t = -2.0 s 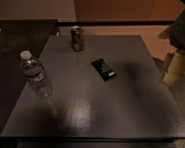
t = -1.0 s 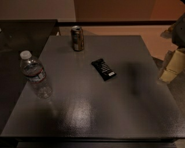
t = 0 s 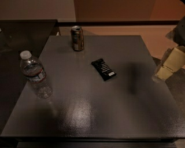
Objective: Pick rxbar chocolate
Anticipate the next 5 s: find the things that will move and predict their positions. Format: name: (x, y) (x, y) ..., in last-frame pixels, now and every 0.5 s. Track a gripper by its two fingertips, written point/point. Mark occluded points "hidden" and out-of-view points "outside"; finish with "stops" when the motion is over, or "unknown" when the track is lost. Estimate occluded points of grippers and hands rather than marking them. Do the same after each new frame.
robot gripper: (155, 80)/(166, 36) (153, 79)/(169, 36) (152, 78)/(169, 37) (150, 76)/(174, 39) (147, 73)/(178, 42) (146, 70)/(183, 48) (151, 62)/(184, 53) (155, 58)/(184, 53) outside outside outside

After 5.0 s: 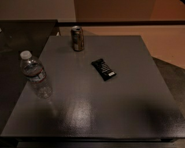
robot gripper: outside outside outside outside outside outside (180, 106)/(184, 119) (161, 97)/(184, 113) (138, 96)/(184, 113) (115, 98)/(177, 111) (115, 98)/(177, 111)

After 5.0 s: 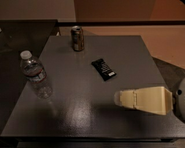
robot gripper: (115, 98)/(177, 111) (114, 93)/(178, 111) (108, 91)/(166, 115) (102, 90)/(153, 118) (104, 84)/(148, 115) (113, 80)/(147, 114) (112, 79)/(146, 113) (116, 75)/(152, 103) (119, 70)/(159, 93) (122, 66)/(164, 84) (124, 65)/(168, 76)

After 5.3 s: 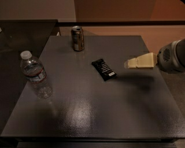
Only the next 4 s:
robot gripper: (125, 64)/(171, 71) (124, 66)/(172, 74) (122, 70)/(173, 81) (120, 72)/(170, 87) (115, 68)/(161, 85) (111, 63)/(154, 80) (109, 57)/(150, 72) (108, 53)/(147, 64) (108, 48)/(147, 58)

